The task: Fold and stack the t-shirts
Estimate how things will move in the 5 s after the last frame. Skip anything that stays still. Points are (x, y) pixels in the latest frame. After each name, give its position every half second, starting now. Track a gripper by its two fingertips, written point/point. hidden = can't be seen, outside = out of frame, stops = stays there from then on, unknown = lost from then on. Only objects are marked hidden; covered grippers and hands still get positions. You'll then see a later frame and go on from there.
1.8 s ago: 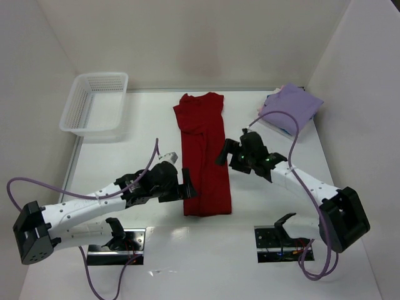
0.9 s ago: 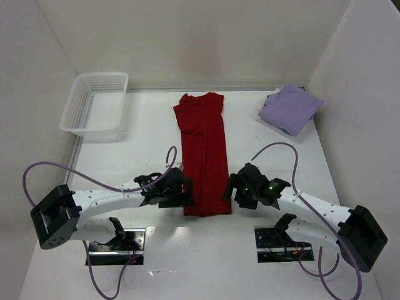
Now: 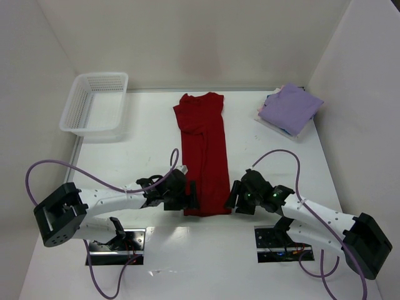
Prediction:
robot's left gripper: (181, 209)/(199, 208) (183, 209)/(200, 208) (190, 211)/(199, 210) (183, 213)/(199, 210) (179, 215)/(190, 212) (188, 215)/(199, 211) (184, 216)/(197, 210) (170, 220)/(186, 212) (166, 201)/(172, 197) (179, 198)/(192, 196) (186, 205)/(199, 205)

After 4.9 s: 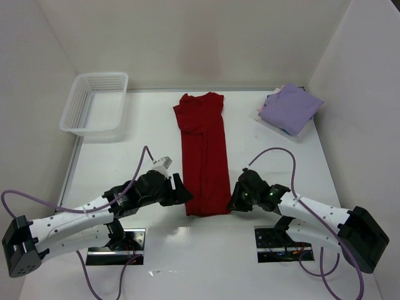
dark red t-shirt: (204, 152) (204, 152) (204, 152) (204, 152) (204, 152) (204, 152) (204, 152) (203, 152) (201, 144) (201, 136) (201, 132)
robot's left gripper: (181, 198)/(193, 197) (188, 207)/(201, 208) (192, 211)/(205, 212) (183, 210)/(197, 211) (181, 214)/(193, 214) (183, 214)/(190, 213) (189, 212)/(189, 212) (179, 210)/(179, 210) (175, 192)/(175, 192) (175, 161)/(175, 161) (179, 141)/(179, 141)
robot's right gripper: (227, 207)/(229, 208) (227, 207)/(229, 208) (227, 208)/(229, 208) (227, 208)/(230, 209) (227, 208)/(229, 208) (227, 208)/(229, 208) (228, 208)/(229, 208) (227, 205)/(227, 205) (222, 185)/(222, 185) (224, 158)/(224, 158) (225, 140)/(225, 140)

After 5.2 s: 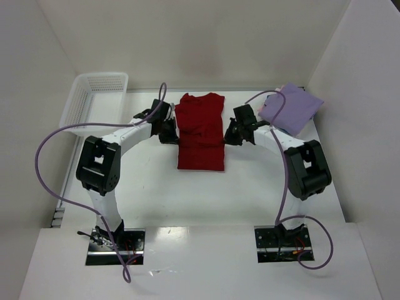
robot's left gripper: (178, 143)/(178, 143) (177, 145)/(177, 145) (174, 135)/(178, 135) (174, 139)/(183, 138) (198, 149)/(198, 149) (192, 153)/(192, 153) (188, 146)/(188, 146) (185, 139)/(187, 139) (180, 133)/(185, 132) (170, 127)/(183, 127) (171, 157)/(184, 157)
robot's right gripper: (223, 141)/(223, 141) (220, 137)/(220, 137) (220, 136)/(225, 138) (224, 133)/(225, 133) (215, 133)/(215, 133) (211, 146)/(211, 146) (210, 143)/(210, 143) (211, 136)/(212, 136) (216, 131)/(217, 131) (222, 124)/(227, 126) (227, 149)/(239, 153)

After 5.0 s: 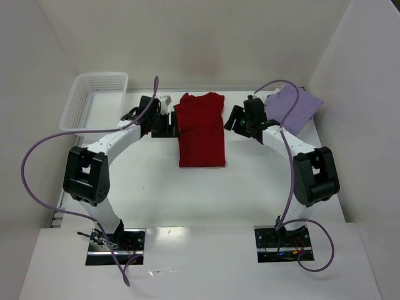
dark red t-shirt: (201, 130) (201, 130) (201, 130) (201, 130) (201, 130) (201, 130) (199, 133) (196, 137) (192, 134) stops
robot's left gripper: (168, 136)/(181, 136) (172, 168)/(185, 167) (175, 169)/(187, 168) (176, 167)/(187, 166) (180, 165)/(187, 164) (184, 166)/(185, 165) (181, 170)/(181, 170) (175, 170)/(175, 170) (172, 143)/(172, 143) (169, 128)/(169, 128) (170, 119)/(170, 119)
robot's right gripper: (225, 127)/(237, 131) (222, 160)/(234, 164) (220, 160)/(231, 163) (220, 160)/(228, 163) (222, 162)/(226, 164) (222, 163)/(222, 163) (222, 167)/(222, 167) (223, 164)/(223, 164) (220, 136)/(220, 136) (214, 119)/(214, 119) (213, 113)/(213, 113)

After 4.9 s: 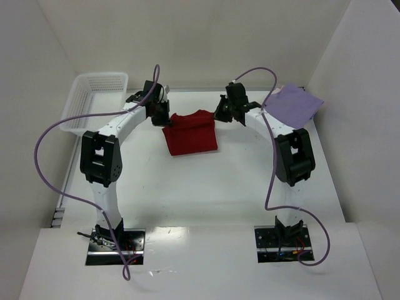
dark red t-shirt: (191, 133) (190, 129) (191, 125) (191, 118) (190, 109) (193, 112) (196, 120) (196, 131) stops
robot's left gripper: (170, 126)/(170, 126) (172, 116)/(172, 116) (172, 114)/(172, 114) (172, 104)/(172, 104) (171, 95)/(171, 95) (172, 116)/(172, 116) (175, 130)/(175, 130) (175, 132)/(175, 132) (177, 117)/(177, 117) (162, 120)/(175, 119) (166, 114)/(178, 113)
robot's right gripper: (213, 117)/(213, 117) (214, 112)/(214, 112) (216, 111)/(216, 111) (217, 107)/(217, 107) (217, 100)/(217, 100) (222, 114)/(222, 114) (226, 121)/(226, 121) (227, 125)/(227, 125) (222, 114)/(222, 114) (220, 113)/(228, 117) (218, 111)/(225, 115)

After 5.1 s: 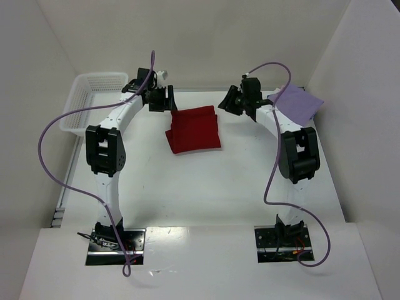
robot's left gripper: (165, 111)/(177, 110) (166, 132)/(178, 131) (173, 147)/(183, 146) (178, 150)/(178, 150) (179, 151)/(179, 151) (180, 115)/(180, 115) (184, 118)/(184, 118) (182, 119)/(182, 119) (180, 114)/(183, 114) (181, 109)/(183, 109) (178, 119)/(181, 119)
robot's right gripper: (219, 107)/(225, 110) (213, 132)/(220, 135) (213, 144)/(216, 145) (216, 146)/(217, 146) (218, 151)/(218, 151) (219, 117)/(219, 117) (212, 121)/(212, 121) (218, 121)/(218, 121) (219, 117)/(219, 117) (215, 116)/(215, 116) (216, 121)/(216, 121)

